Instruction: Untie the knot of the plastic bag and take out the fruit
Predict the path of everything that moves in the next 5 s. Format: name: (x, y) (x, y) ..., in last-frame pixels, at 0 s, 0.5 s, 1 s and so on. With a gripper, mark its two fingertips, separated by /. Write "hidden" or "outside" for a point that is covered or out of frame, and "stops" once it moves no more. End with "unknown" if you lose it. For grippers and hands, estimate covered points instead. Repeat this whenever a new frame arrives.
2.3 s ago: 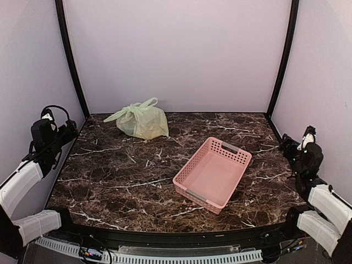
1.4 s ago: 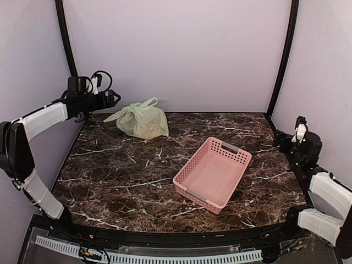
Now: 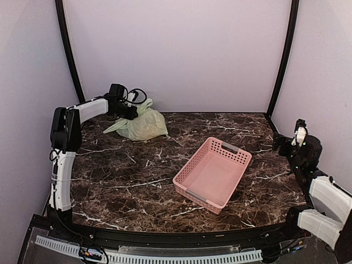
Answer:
light green plastic bag: (141, 124) (125, 110) (123, 139) (133, 168) (140, 193) (141, 197) stops
robot's left gripper: (137, 115)/(138, 116) (119, 88)/(120, 88) (116, 112)/(117, 112) (133, 144)/(134, 145) (142, 157)/(144, 161) (131, 132)/(144, 146) (120, 135)/(133, 138) (104, 131)/(120, 134) (102, 132)/(118, 137) stops
robot's right gripper: (275, 133)/(293, 138) (278, 133)/(295, 138) (277, 134)/(295, 139) (276, 135)/(294, 140) (276, 136)/(294, 140) (275, 133)/(292, 138) (252, 126)/(267, 127) (195, 139)/(212, 134) (143, 155)/(160, 145) (125, 167)/(137, 154) (128, 177)/(138, 165)

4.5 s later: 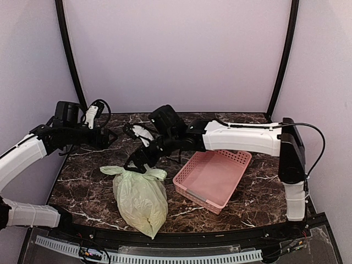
light green plastic bag: (141, 197) (141, 198) (142, 199) (142, 196) (142, 186) (142, 175) (142, 165) stops
robot's left gripper: (101, 131)/(117, 137) (100, 131)/(116, 137) (99, 131)/(116, 137) (99, 131)/(115, 137) (96, 125)/(113, 132) (120, 135)/(131, 140) (132, 137)/(143, 143) (133, 145)/(143, 148) (138, 149)/(139, 149) (138, 148)/(138, 148) (129, 143)/(130, 143)
robot's right gripper: (125, 168)/(137, 155) (128, 177)/(138, 165) (130, 173)/(132, 169) (132, 169)/(132, 169) (143, 137)/(143, 137) (148, 144)/(153, 142) (149, 143)/(161, 139) (148, 149)/(159, 145) (152, 145)/(152, 145) (154, 144)/(154, 144) (162, 142)/(162, 142)

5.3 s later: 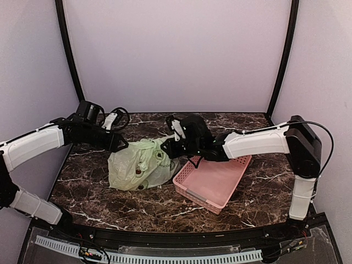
robot's left gripper: (121, 143)/(128, 145) (131, 128)/(142, 131) (133, 137)/(144, 140) (134, 142)/(142, 144) (137, 143)/(141, 144) (139, 144)/(140, 144) (140, 144)/(140, 144) (140, 144)/(140, 144) (136, 137)/(136, 137) (130, 134)/(130, 134) (131, 132)/(131, 132)
robot's right gripper: (161, 146)/(164, 146) (155, 143)/(168, 140) (150, 137)/(166, 133) (150, 137)/(164, 134) (148, 138)/(163, 135) (148, 139)/(161, 137) (148, 140)/(157, 138) (152, 139)/(152, 139) (160, 132)/(160, 132) (167, 138)/(167, 138) (166, 132)/(172, 131)

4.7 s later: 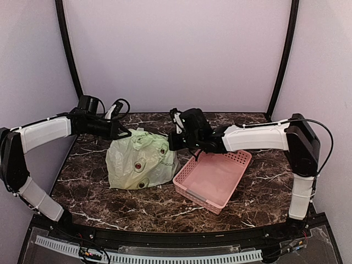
robot's left gripper: (130, 134)/(130, 134) (132, 132)/(132, 132) (134, 133)/(134, 133) (135, 134)/(135, 134) (132, 135)/(137, 136) (137, 119)/(147, 129) (143, 128)/(153, 138) (144, 132)/(148, 136) (145, 133)/(145, 133) (136, 115)/(137, 115) (132, 117)/(132, 117)
robot's right gripper: (168, 138)/(168, 138) (165, 129)/(174, 128) (165, 129)/(175, 128) (160, 131)/(168, 130) (163, 134)/(163, 134) (161, 134)/(161, 134) (160, 135)/(160, 135) (160, 135)/(160, 135) (162, 132)/(162, 132) (168, 118)/(168, 118) (172, 120)/(172, 120)

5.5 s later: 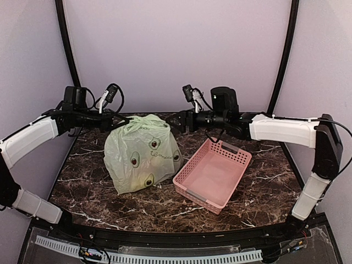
light green plastic bag: (141, 153) (141, 154) (141, 155) (141, 148) (141, 146) (140, 147) (139, 147) (138, 148) (138, 148) (143, 130) (149, 121)
robot's left gripper: (128, 121)/(128, 121) (130, 122)/(130, 122) (130, 122)/(130, 122) (125, 114)/(125, 114) (122, 114)/(122, 114) (105, 118)/(107, 118) (109, 100)/(118, 99) (120, 98)/(133, 97) (128, 101)/(133, 101) (129, 94)/(129, 94) (126, 66)/(127, 66)
robot's right gripper: (166, 121)/(175, 118) (152, 121)/(160, 117) (150, 122)/(153, 121) (160, 112)/(160, 112) (170, 115)/(170, 115) (174, 121)/(174, 121) (164, 124)/(164, 124) (162, 126)/(162, 126) (163, 127)/(163, 127) (172, 109)/(172, 109) (172, 90)/(172, 90)

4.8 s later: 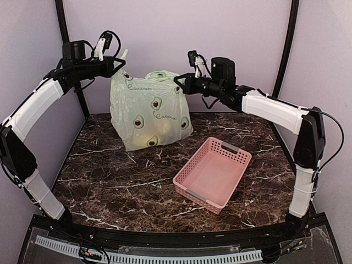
light green plastic bag: (150, 109) (148, 141) (148, 143) (149, 144) (149, 144) (150, 144) (150, 144) (149, 145) (148, 144) (150, 142) (152, 144)
robot's left gripper: (125, 63)/(125, 63) (123, 112)/(123, 112) (113, 125)/(116, 127) (106, 120)/(117, 126) (115, 115)/(125, 123) (129, 118)/(136, 132) (134, 125)/(142, 142) (133, 130)/(133, 131) (113, 127)/(113, 127) (102, 123)/(102, 123) (103, 123)/(103, 123)
robot's right gripper: (174, 81)/(174, 81) (167, 138)/(168, 137) (158, 128)/(169, 122) (144, 141)/(157, 129) (142, 139)/(155, 124) (140, 141)/(153, 126) (139, 141)/(152, 126) (142, 143)/(156, 129) (157, 137)/(157, 137) (175, 116)/(175, 116) (192, 128)/(196, 128)

